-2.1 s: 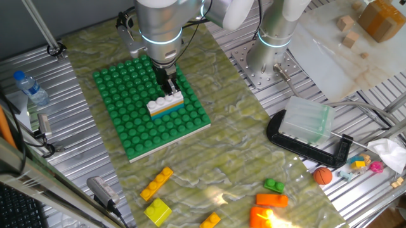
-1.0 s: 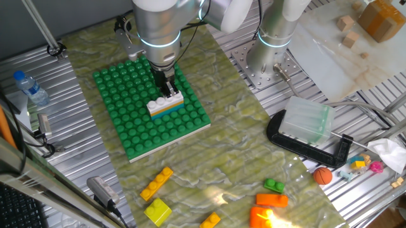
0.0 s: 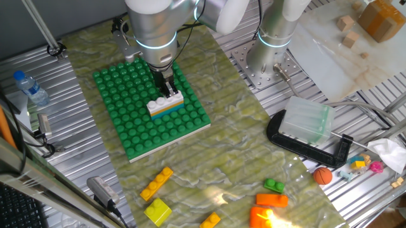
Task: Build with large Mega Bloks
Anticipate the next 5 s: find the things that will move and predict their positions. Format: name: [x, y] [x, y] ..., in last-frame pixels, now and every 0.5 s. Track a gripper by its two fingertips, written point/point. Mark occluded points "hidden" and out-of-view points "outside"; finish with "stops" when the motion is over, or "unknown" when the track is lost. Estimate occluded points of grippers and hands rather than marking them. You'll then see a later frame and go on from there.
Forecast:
gripper: [166, 95]/[166, 95] [167, 95]/[167, 95] [167, 95]/[167, 95] [165, 96]/[165, 96] [167, 104]/[167, 104] [173, 121]/[173, 121] [173, 121]/[173, 121] [173, 125]/[173, 125] [168, 150]/[168, 149] [169, 155]/[166, 151] [170, 157]/[164, 149]

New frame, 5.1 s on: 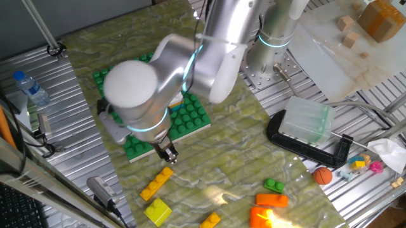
long yellow four-stud block: [156, 184] [156, 184] [156, 184] [156, 184] [155, 184] [155, 184] [155, 184] [155, 184] [155, 180] [155, 176] [155, 154]
gripper: [170, 158]/[164, 150] [169, 172]/[161, 164] [163, 176]/[159, 171] [160, 180]/[153, 172] [158, 183]/[152, 175] [159, 188]/[152, 179] [159, 187]/[152, 178] [158, 187]/[152, 178] [157, 186]/[153, 180] [157, 181]/[152, 174] [157, 160]/[153, 153]

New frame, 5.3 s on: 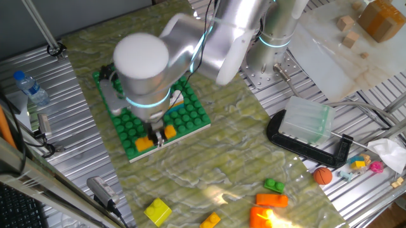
long yellow four-stud block: [155, 138] [154, 138] [154, 137] [155, 117] [161, 102] [168, 91] [164, 94] stops
gripper: [157, 143]/[153, 135] [155, 142]/[152, 134] [157, 140]/[154, 132] [154, 118]/[152, 111] [159, 103]/[156, 96] [169, 94]/[165, 88] [164, 97]/[161, 91] stops

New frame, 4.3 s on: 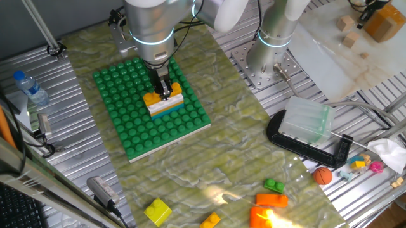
long yellow four-stud block: [162, 95] [162, 96] [162, 97] [162, 98] [164, 108] [166, 108] [164, 110] [167, 99] [165, 98] [162, 97] [161, 96]
gripper: [164, 98]/[161, 91] [164, 98]/[160, 91] [164, 98]/[160, 91] [164, 101]/[161, 94] [166, 112]/[163, 105] [166, 112]/[163, 105] [165, 112]/[161, 105] [169, 103]/[165, 96] [170, 97]/[167, 90] [163, 100]/[160, 93] [163, 97]/[160, 91]

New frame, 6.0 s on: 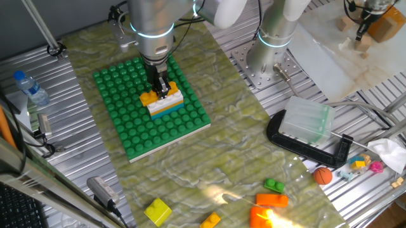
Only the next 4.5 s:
wooden cube: [363, 43] [363, 43] [364, 43] [369, 44] [377, 43] [376, 44] stops

